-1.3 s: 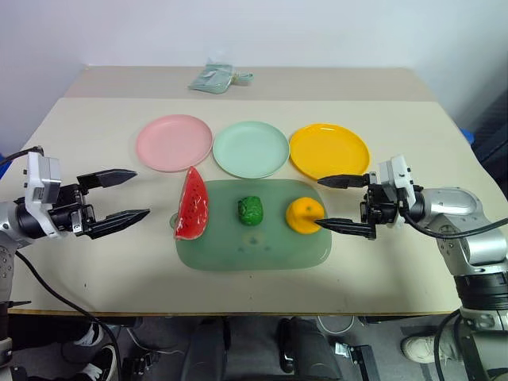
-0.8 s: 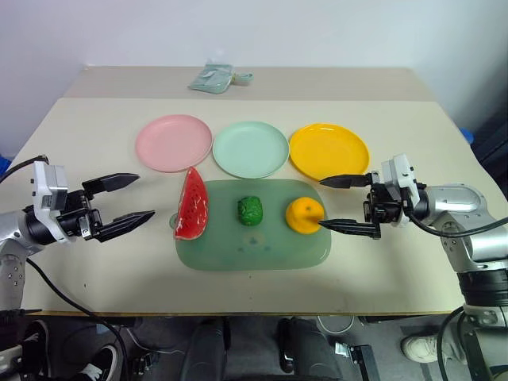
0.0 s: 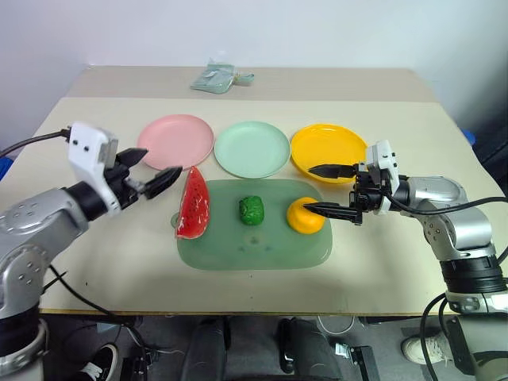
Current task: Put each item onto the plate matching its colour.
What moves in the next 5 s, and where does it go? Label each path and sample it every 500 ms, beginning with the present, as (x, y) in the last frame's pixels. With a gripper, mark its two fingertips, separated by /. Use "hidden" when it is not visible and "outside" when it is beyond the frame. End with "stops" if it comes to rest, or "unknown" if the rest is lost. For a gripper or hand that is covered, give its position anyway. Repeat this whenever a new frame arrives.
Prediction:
red watermelon slice: (192, 206) (192, 206) (192, 206) (191, 201) (190, 195) (183, 169) (167, 118) (164, 123) (163, 128) stops
bumpy green vegetable: (250, 210) (250, 210) (250, 210) (250, 210) (250, 210) (250, 210) (250, 210) (250, 210) (250, 210) (250, 210) (246, 160)
left gripper: (148, 150)/(183, 167) (163, 168)/(198, 179) (168, 188)/(200, 194) (171, 188)/(199, 192) (174, 184)/(198, 187) (170, 162)/(190, 164) (155, 113)/(173, 114) (161, 113)/(182, 116) (207, 148)/(219, 170) (246, 184)/(250, 219) (242, 148)/(256, 173)
right gripper: (308, 170)/(302, 206) (311, 166)/(304, 202) (308, 163)/(303, 200) (307, 161)/(301, 199) (306, 159)/(299, 198) (304, 146)/(294, 186) (299, 129)/(282, 166) (303, 130)/(285, 165) (307, 136)/(291, 172) (310, 143)/(295, 178) (317, 137)/(299, 171)

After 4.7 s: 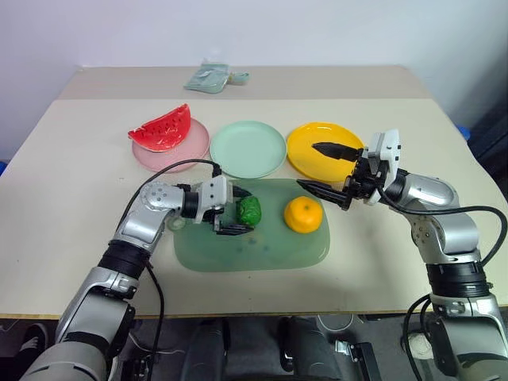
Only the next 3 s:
bumpy green vegetable: (250, 210) (243, 126) (244, 125) (255, 143) (258, 144) (263, 145) (267, 146)
round orange fruit: (305, 215) (305, 215) (305, 215) (305, 215) (313, 189) (323, 156) (335, 141)
left gripper: (252, 194)/(255, 229) (235, 116)/(257, 136) (231, 96)/(256, 115) (236, 83)/(263, 107) (230, 109)/(250, 143) (226, 138)/(241, 175) (225, 161)/(236, 202)
right gripper: (311, 145)/(296, 180) (320, 131)/(301, 165) (326, 135)/(305, 167) (316, 163)/(302, 198) (324, 150)/(308, 180) (333, 130)/(312, 155) (343, 127)/(320, 145)

